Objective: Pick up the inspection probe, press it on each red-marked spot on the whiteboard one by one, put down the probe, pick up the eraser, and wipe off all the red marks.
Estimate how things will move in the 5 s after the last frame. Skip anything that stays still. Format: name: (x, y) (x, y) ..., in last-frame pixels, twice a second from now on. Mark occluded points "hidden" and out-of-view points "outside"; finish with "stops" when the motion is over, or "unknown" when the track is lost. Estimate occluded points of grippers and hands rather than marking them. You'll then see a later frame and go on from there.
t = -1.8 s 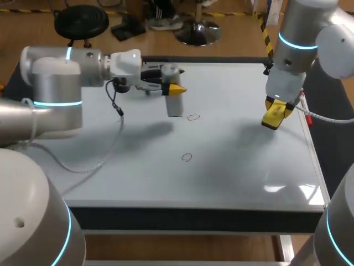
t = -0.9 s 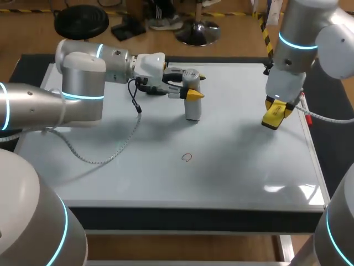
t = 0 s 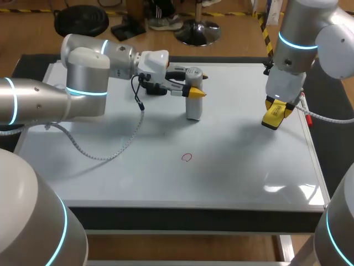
grey cylindrical inspection probe: (194, 94) (193, 91) (189, 80) (187, 65) (187, 50) (187, 38) (188, 36) stops
yellow whiteboard eraser: (275, 113) (275, 113) (275, 113) (275, 113) (275, 113) (275, 113) (275, 113) (275, 113) (268, 113) (245, 115) (216, 116)
robot's left gripper: (203, 84) (202, 82) (198, 69) (196, 51) (196, 33) (195, 27) (198, 26) stops
robot's right gripper: (278, 111) (278, 111) (278, 111) (278, 111) (278, 111) (278, 111) (278, 111) (278, 111) (276, 111) (246, 113) (215, 114)

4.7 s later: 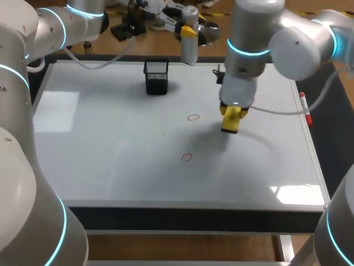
yellow whiteboard eraser: (232, 116) (206, 115) (187, 113) (184, 115) (185, 116) (197, 115) (209, 115) (233, 110) (253, 106) (262, 107) (269, 108)
robot's right gripper: (232, 114) (206, 113) (187, 111) (184, 113) (186, 114) (199, 114) (210, 113) (229, 104) (260, 103) (271, 106) (272, 106)

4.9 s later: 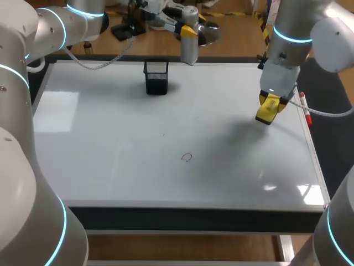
grey cylindrical inspection probe: (189, 35) (190, 45) (190, 54) (191, 65) (188, 87) (185, 109) (185, 124) (185, 132) (187, 135) stops
robot's left gripper: (199, 25) (199, 28) (199, 37) (199, 57) (197, 80) (193, 103) (194, 118) (194, 127) (196, 128) stops

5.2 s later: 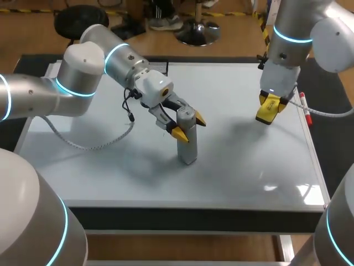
grey cylindrical inspection probe: (187, 135) (187, 135) (173, 120) (147, 101) (127, 88) (108, 76) (95, 71) stops
yellow whiteboard eraser: (269, 108) (269, 108) (269, 108) (269, 108) (269, 108) (269, 108) (269, 108) (267, 111) (264, 114) (251, 128) (225, 147)
robot's left gripper: (195, 129) (195, 129) (180, 114) (154, 93) (133, 80) (114, 68) (101, 63) stops
robot's right gripper: (272, 106) (272, 106) (272, 106) (272, 106) (272, 106) (272, 106) (272, 106) (272, 106) (271, 108) (252, 127) (226, 145)

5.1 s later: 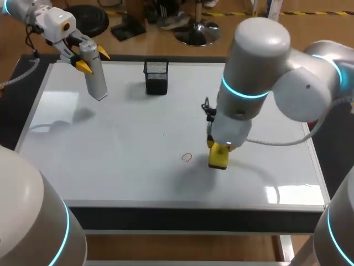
yellow whiteboard eraser: (220, 151) (192, 159) (176, 160) (185, 157) (194, 155) (201, 149) (205, 141) (209, 133) (211, 124) (209, 112) (204, 97)
robot's right gripper: (220, 147) (191, 156) (175, 157) (175, 156) (191, 153) (206, 149) (208, 136) (210, 129) (210, 129) (209, 108) (204, 95)

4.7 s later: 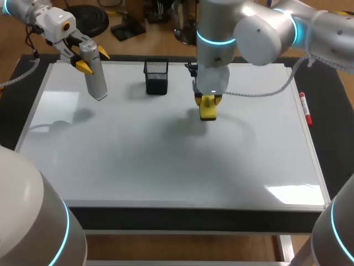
yellow whiteboard eraser: (207, 105) (202, 92) (201, 90) (199, 87) (197, 85) stops
robot's right gripper: (207, 102) (202, 90) (199, 85) (197, 82) (198, 82) (198, 83) (207, 79) (218, 67) (219, 50) (218, 40) (218, 39)

